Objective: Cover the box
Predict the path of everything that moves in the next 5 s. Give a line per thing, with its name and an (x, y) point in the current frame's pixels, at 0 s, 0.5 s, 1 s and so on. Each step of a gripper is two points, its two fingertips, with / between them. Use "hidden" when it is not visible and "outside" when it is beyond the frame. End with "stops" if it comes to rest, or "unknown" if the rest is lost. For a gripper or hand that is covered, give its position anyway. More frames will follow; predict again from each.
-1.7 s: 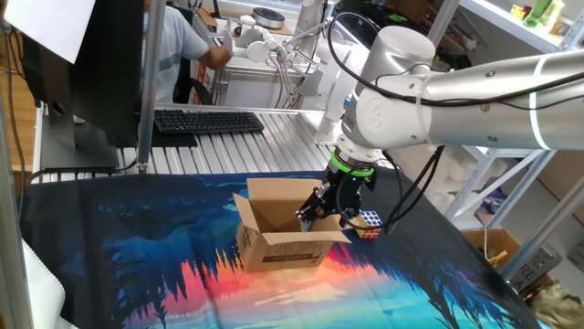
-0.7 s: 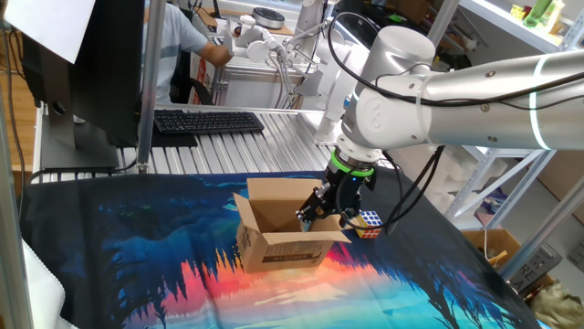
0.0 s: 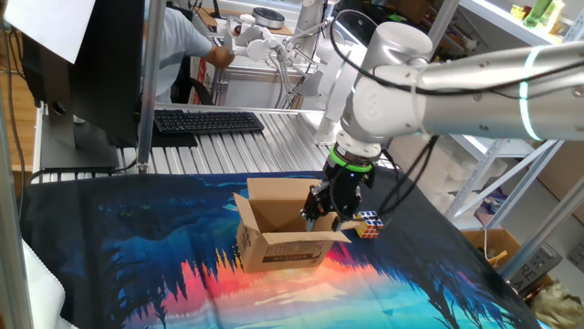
gripper: (305, 228)/(335, 229) (316, 226)/(323, 227) (324, 218)/(324, 218) (333, 217)/(333, 217) (338, 211)/(343, 211) (346, 209)/(353, 208) (347, 210)/(358, 209) (344, 211)/(357, 211) (342, 210)/(357, 211) (342, 204)/(362, 210) (340, 206)/(356, 212)

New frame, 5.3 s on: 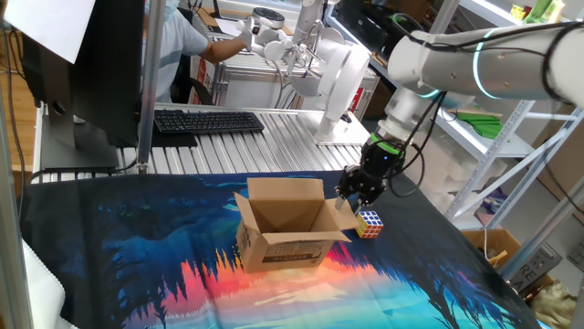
cardboard box: (287, 227) (284, 225) (280, 225) (279, 225) stops
gripper: (337, 210)/(350, 214) (337, 209)/(347, 213) (341, 209)/(343, 210) (337, 204)/(338, 205) (326, 209)/(327, 209) (317, 211)/(318, 211) (305, 210)/(316, 214) (294, 213)/(309, 220) (289, 221)/(296, 225) stops

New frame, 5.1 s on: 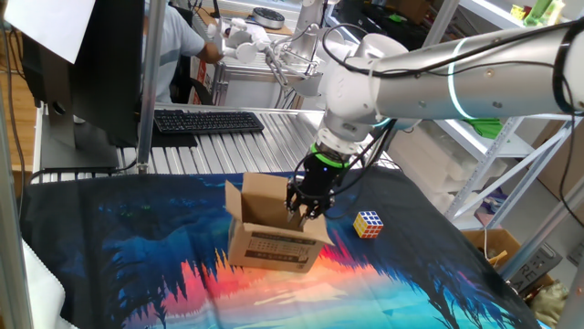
gripper: (289, 222)/(297, 225) (290, 221)/(297, 224) (288, 214)/(295, 217) (281, 211)/(289, 215) (277, 210)/(285, 213) (277, 210)/(286, 212) (274, 210)/(291, 214) (265, 206)/(282, 208) (245, 198)/(263, 202) (233, 192)/(249, 197) (229, 192)/(245, 198)

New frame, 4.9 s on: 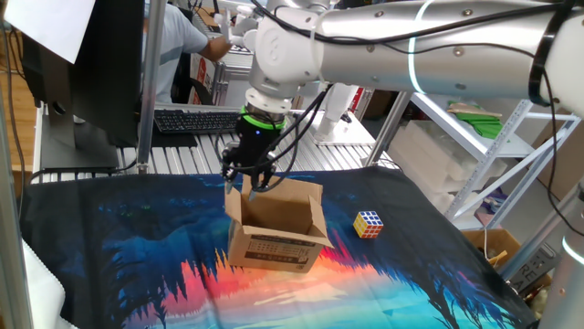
gripper: (229, 192)/(245, 198) (220, 190)/(236, 196) (220, 193)/(235, 199) (219, 193)/(235, 199) (222, 194)/(239, 199) (226, 195)/(237, 198) (233, 195)/(235, 195) (240, 196)/(241, 196) (235, 195)/(248, 197) (239, 196)/(263, 198) (243, 198)/(267, 200)

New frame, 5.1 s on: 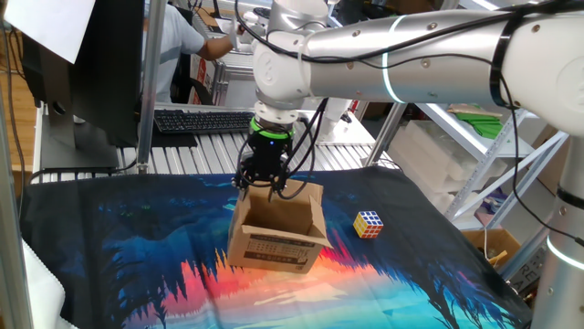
cardboard box: (276, 225) (276, 225) (276, 225) (276, 225) (276, 225) (276, 225) (276, 224) (271, 222) (267, 220) stops
gripper: (244, 198)/(268, 200) (247, 196)/(271, 198) (248, 199)/(272, 200) (247, 201)/(271, 203) (251, 202)/(275, 204) (248, 207)/(272, 209) (245, 209)/(269, 213) (242, 212)/(265, 217) (242, 210)/(265, 215) (249, 198)/(273, 202) (260, 193)/(280, 194)

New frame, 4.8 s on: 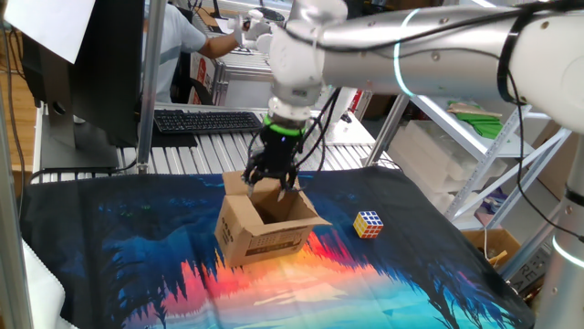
gripper: (253, 193)/(277, 196) (264, 195)/(281, 196) (267, 195)/(283, 196) (265, 194)/(279, 195) (265, 193)/(279, 196) (264, 193)/(279, 195) (275, 192)/(290, 192) (285, 192)/(300, 192) (277, 202)/(291, 202) (278, 208)/(292, 208) (286, 207)/(300, 206)

